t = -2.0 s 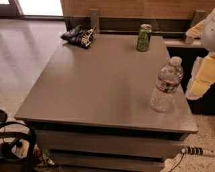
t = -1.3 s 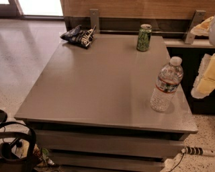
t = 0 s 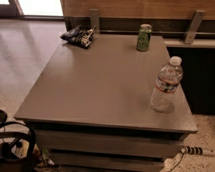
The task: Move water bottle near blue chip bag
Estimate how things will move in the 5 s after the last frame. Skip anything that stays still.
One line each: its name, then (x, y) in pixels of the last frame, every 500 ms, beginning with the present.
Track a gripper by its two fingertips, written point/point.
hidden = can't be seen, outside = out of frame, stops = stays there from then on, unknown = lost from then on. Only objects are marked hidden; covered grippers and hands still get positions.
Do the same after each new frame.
clear plastic water bottle: (166, 86) (166, 86) (166, 86) (166, 86) (166, 86) (166, 86) (167, 84) (166, 84) (165, 84) (148, 67) (130, 50)
robot gripper with yellow fingers: outside outside outside (192, 98)/(193, 55) (180, 97)/(185, 60) (168, 95)/(176, 66) (162, 86)/(168, 72) (161, 85)/(166, 72) (160, 86)/(166, 72) (141, 67)/(148, 56) (122, 49)/(131, 39)

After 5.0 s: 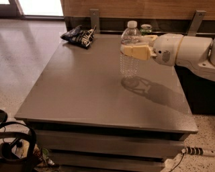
clear plastic water bottle: (130, 50) (123, 36) (115, 27) (114, 24) (112, 24) (108, 25) (102, 25) (102, 27) (103, 28) stops
robot gripper with yellow fingers: (122, 49)/(131, 39) (114, 35)/(124, 26) (106, 25)/(115, 18) (105, 21)/(114, 15) (104, 21)/(113, 16) (101, 21)/(110, 17) (95, 21)/(103, 17) (94, 23)/(104, 19) (95, 25)/(104, 20) (96, 25)/(105, 21) (96, 26)/(105, 21)

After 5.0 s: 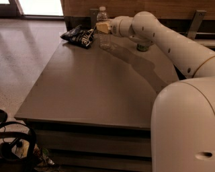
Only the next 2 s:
robot gripper with yellow fingers: (96, 26)/(105, 21) (96, 26)/(105, 21) (96, 26)/(105, 21) (95, 27)/(109, 21) (90, 31)/(114, 20)

